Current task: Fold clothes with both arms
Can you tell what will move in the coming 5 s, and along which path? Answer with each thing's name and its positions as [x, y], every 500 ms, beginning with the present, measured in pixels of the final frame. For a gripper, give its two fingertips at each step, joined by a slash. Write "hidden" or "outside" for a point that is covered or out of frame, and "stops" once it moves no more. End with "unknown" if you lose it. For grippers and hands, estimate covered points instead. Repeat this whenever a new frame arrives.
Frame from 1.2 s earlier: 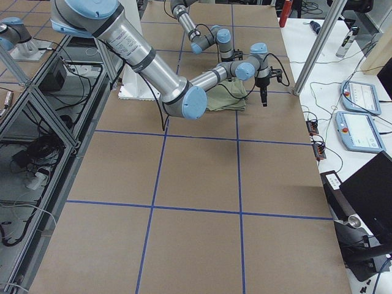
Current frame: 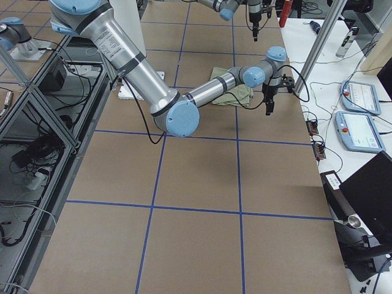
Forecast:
robot's left gripper: [257, 35]/[255, 42] outside/[252, 6] outside outside outside outside stops
robot's right gripper: [265, 103]/[267, 115] [268, 134]/[276, 149] [233, 179]/[238, 201] [209, 185]/[210, 207] stops

